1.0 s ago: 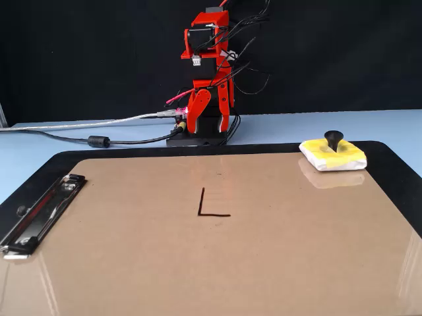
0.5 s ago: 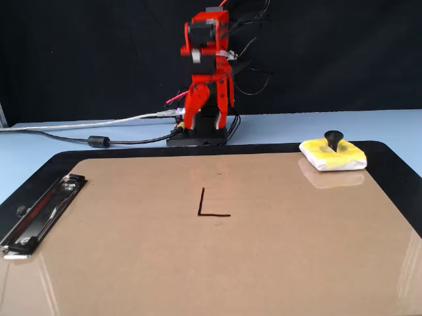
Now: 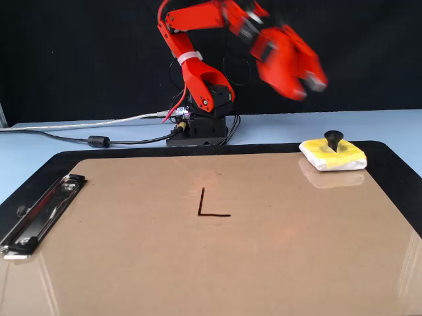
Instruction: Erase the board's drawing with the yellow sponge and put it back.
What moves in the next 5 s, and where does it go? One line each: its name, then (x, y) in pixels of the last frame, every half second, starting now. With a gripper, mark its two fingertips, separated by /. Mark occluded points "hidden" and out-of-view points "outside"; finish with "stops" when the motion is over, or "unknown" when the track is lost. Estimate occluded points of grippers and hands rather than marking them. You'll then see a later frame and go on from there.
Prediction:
yellow sponge with black knob: (333, 153) (333, 153) (333, 153) (332, 155) (295, 136) (221, 156) (203, 178) (190, 206) (190, 205) (199, 205) (205, 211)
red robot gripper: (301, 99)/(322, 90) (342, 126)/(353, 116) (341, 149)/(353, 139) (333, 155)/(342, 144) (292, 134)/(308, 127) (212, 153)/(231, 153) (192, 174)/(214, 175) (177, 202)/(199, 203) (176, 200)/(199, 202) (186, 201)/(209, 202) (193, 207)/(216, 208)

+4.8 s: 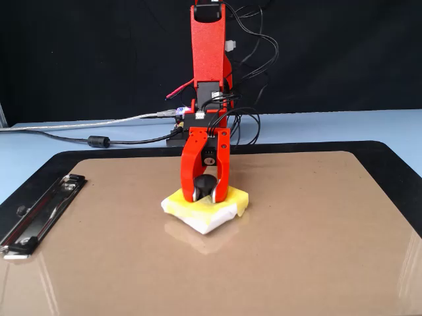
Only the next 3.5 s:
yellow sponge with black knob: (205, 205) (205, 220) (217, 216) (255, 178) (293, 146) (312, 153) (331, 160) (345, 166)
red robot gripper: (193, 201)/(216, 202) (192, 215)/(216, 217) (204, 210)/(229, 210) (245, 174)/(268, 171) (286, 143)/(307, 136) (296, 135)/(319, 127) (306, 128)/(331, 117) (315, 122)/(341, 110)

